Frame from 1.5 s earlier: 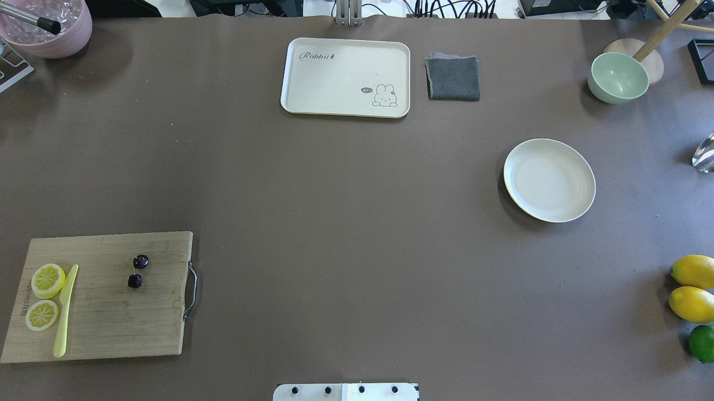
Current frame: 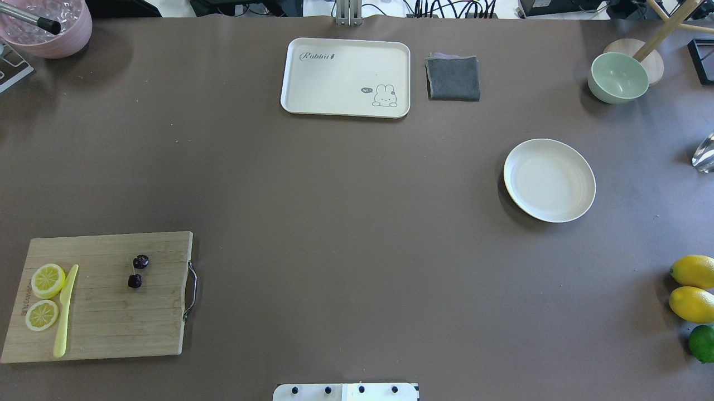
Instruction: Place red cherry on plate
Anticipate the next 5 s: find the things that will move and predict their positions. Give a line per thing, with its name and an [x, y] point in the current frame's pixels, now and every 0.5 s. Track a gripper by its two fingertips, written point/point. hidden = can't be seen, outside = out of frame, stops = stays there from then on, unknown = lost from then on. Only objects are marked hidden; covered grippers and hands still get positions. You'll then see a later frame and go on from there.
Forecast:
round white plate: [550, 180] [550, 180] [550, 180] [550, 180] [550, 180] [527, 176] [502, 171] [477, 166] [416, 190] [353, 215] [324, 227]
robot's right gripper: outside outside [647, 139]/[689, 134] [579, 167]/[614, 168] [578, 177]/[600, 179] [589, 183]/[594, 184] [578, 177]/[580, 177] [493, 178]/[494, 178] [394, 215]/[395, 216] [367, 236]/[374, 238] [377, 197]/[417, 206]

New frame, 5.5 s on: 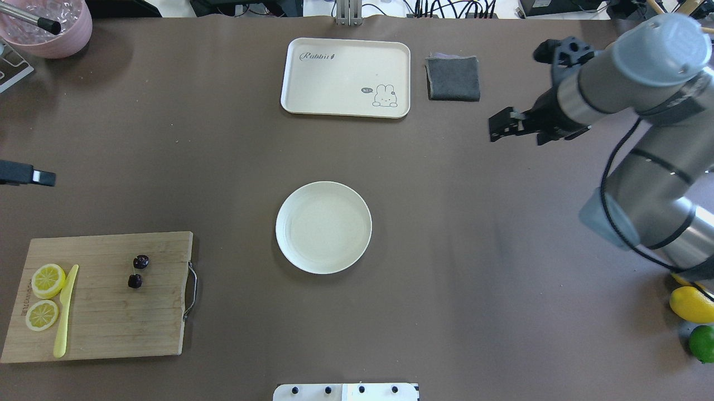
pair of dark red cherries: [137, 272] [137, 272] [137, 272] [137, 272] [137, 272] [143, 266] [189, 239] [281, 208] [325, 217] [325, 224] [325, 225]
robot's left gripper: [15, 175]/[49, 176] [82, 232]/[118, 235] [100, 259]/[128, 264] [119, 260]/[134, 263] [126, 259]/[138, 261] [133, 254]/[134, 254] [190, 221]/[191, 221] [288, 183]/[289, 182] [320, 206]/[321, 206] [302, 204]/[332, 198] [209, 147]/[255, 140]
robot's right gripper: [487, 139]/[530, 142] [606, 112]/[649, 109] [654, 103]/[699, 98] [657, 104]/[702, 98] [657, 103]/[702, 98] [658, 104]/[703, 99] [668, 108]/[713, 104] [686, 134]/outside [710, 164]/outside outside outside

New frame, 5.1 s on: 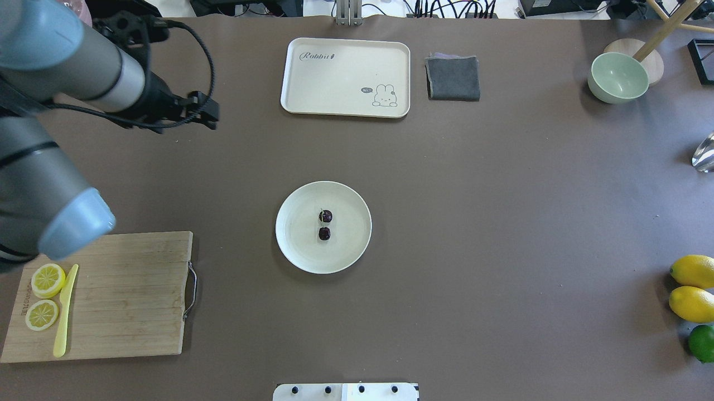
robot's left gripper: [162, 126]/[211, 123] outside outside outside outside outside outside outside stops

